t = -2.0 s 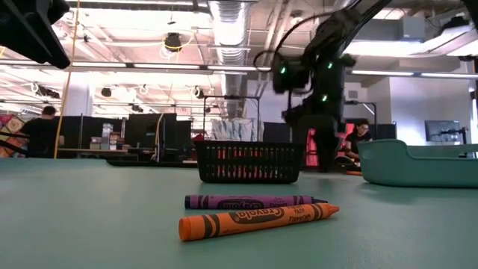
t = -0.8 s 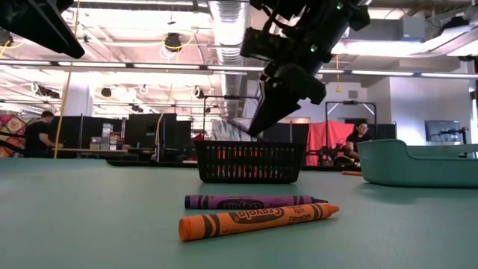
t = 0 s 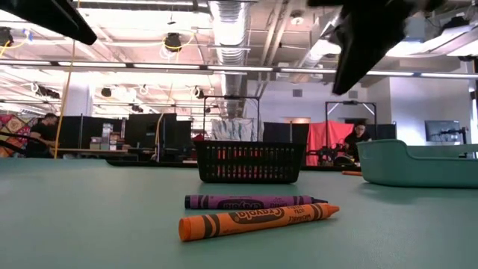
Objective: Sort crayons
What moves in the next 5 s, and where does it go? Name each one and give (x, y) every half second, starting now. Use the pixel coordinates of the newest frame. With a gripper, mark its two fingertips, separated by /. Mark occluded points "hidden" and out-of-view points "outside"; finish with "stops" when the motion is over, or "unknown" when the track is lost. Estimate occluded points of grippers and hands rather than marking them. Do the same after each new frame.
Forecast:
robot's left gripper: (94, 35)/(77, 29) (118, 73)/(92, 71) (141, 73)/(117, 69) (134, 75)/(106, 70) (140, 85)/(112, 80) outside outside outside outside outside outside
robot's right gripper: (336, 95)/(333, 96) (476, 67)/(459, 77) outside outside outside outside (333, 17)/(332, 18) outside outside outside outside

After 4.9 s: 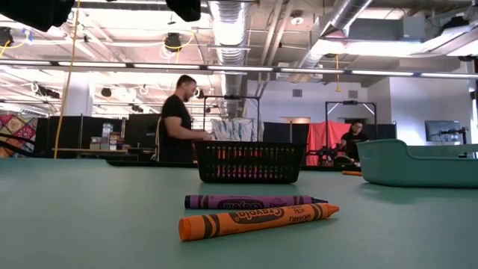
orange crayon: (257, 220) (257, 220) (257, 220) (257, 220) (257, 220) (257, 220) (257, 220) (259, 220) (263, 220) (267, 219) (268, 219)
brown crayon: hidden (226, 72) (231, 115) (235, 140) hidden hidden hidden hidden hidden hidden hidden
reddish crayon: hidden hidden hidden hidden hidden hidden hidden hidden hidden (134, 105) (181, 115)
robot's left gripper: outside (235, 57)/(236, 57) (239, 120)/(239, 119) (231, 137)/(237, 134) (218, 104)/(225, 101) (184, 84)/(177, 74) outside outside outside (30, 158)/(29, 158) (230, 82)/(231, 81)
robot's right gripper: outside (331, 47)/(323, 54) (337, 53)/(331, 55) (343, 31)/(336, 35) (329, 33)/(324, 37) (326, 30)/(323, 36) (317, 29)/(315, 36) (319, 30)/(316, 37) (319, 31)/(317, 38) (320, 32)/(317, 38) (312, 39)/(311, 45)

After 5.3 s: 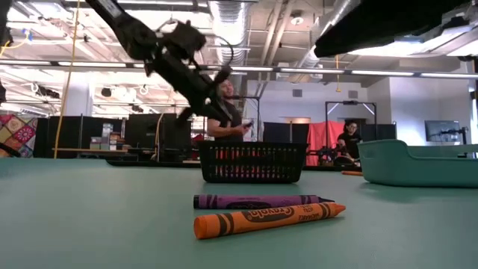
orange crayon: (268, 219) (268, 219) (268, 219) (268, 219) (268, 219) (268, 219) (268, 219) (258, 215) (248, 211) stops
reddish crayon: (229, 124) (235, 137) hidden hidden hidden hidden hidden hidden hidden hidden hidden
robot's left gripper: (231, 118)/(232, 118) (236, 132)/(240, 127) (230, 100)/(235, 90) (173, 89)/(176, 85) (117, 95)/(109, 89) (100, 86)/(88, 78) (103, 91)/(91, 84) stops
robot's right gripper: (318, 48)/(316, 53) (321, 56)/(318, 59) (321, 55)/(318, 58) (317, 54)/(315, 58) (287, 53)/(285, 65) (285, 106)/(266, 114) (289, 217)/(266, 204) (300, 222)/(283, 211) (263, 128)/(254, 131) (252, 157)/(244, 155) (244, 190)/(240, 183)

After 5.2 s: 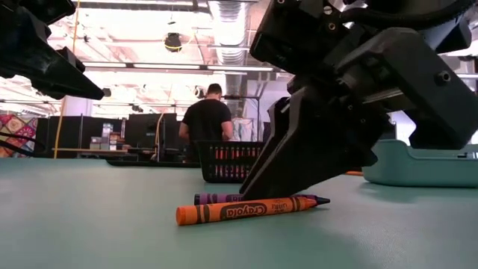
purple crayon: (261, 201) (256, 165) (247, 111) (240, 67) hidden hidden hidden hidden hidden hidden hidden
robot's left gripper: (101, 92)/(89, 84) (100, 92)/(88, 85) (100, 92)/(88, 85) (100, 92)/(88, 85) (100, 93)/(87, 86) (98, 94)/(84, 86) (79, 99)/(60, 87) outside outside outside outside
robot's right gripper: (250, 200)/(246, 191) (263, 212)/(261, 208) (244, 127)/(244, 127) (236, 79)/(236, 79) (231, 112)/(231, 111) (244, 118)/(243, 115) (284, 52)/(279, 59) outside outside stops

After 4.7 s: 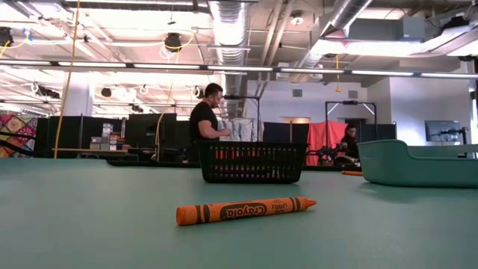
orange crayon: (245, 210) (245, 210) (255, 210) (269, 209) stops
blue-green crayon: hidden hidden hidden hidden (119, 68) (235, 76) (312, 81) (358, 109) (405, 136) hidden hidden
robot's left gripper: outside outside outside outside (146, 57)/(144, 56) (244, 58)/(244, 57) (347, 67)/(348, 65) (424, 99)/(425, 97) (417, 124)/(421, 122) (379, 114)/(385, 109) (226, 79)/(226, 79)
robot's right gripper: outside outside outside outside outside (353, 41)/(339, 43) (396, 8)/(389, 14) outside outside/(396, 0) (382, 12)/(382, 14) (357, 41)/(360, 43)

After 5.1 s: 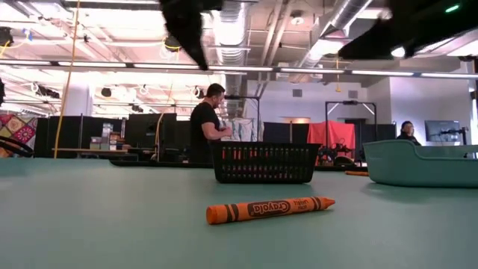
orange crayon: (360, 173) (360, 173) (360, 173) (360, 173) (324, 149) (287, 125) (260, 122) (239, 133) hidden hidden hidden
robot's left gripper: (211, 72)/(210, 72) (183, 69)/(182, 64) (183, 73)/(182, 68) (183, 73)/(182, 68) (176, 82)/(175, 77) (162, 97)/(160, 91) (137, 83)/(129, 73) (112, 67)/(100, 57) (116, 67)/(105, 56) (112, 75)/(102, 66) (118, 95)/(110, 89)
robot's right gripper: (342, 51)/(345, 53) (347, 127)/(352, 128) (355, 162)/(360, 161) (355, 175)/(359, 174) (348, 167)/(348, 167) (295, 117)/(295, 117) (244, 116)/(245, 116) (238, 126)/(240, 128) (233, 119)/(241, 126) (221, 80)/(229, 90) outside/(260, 19)

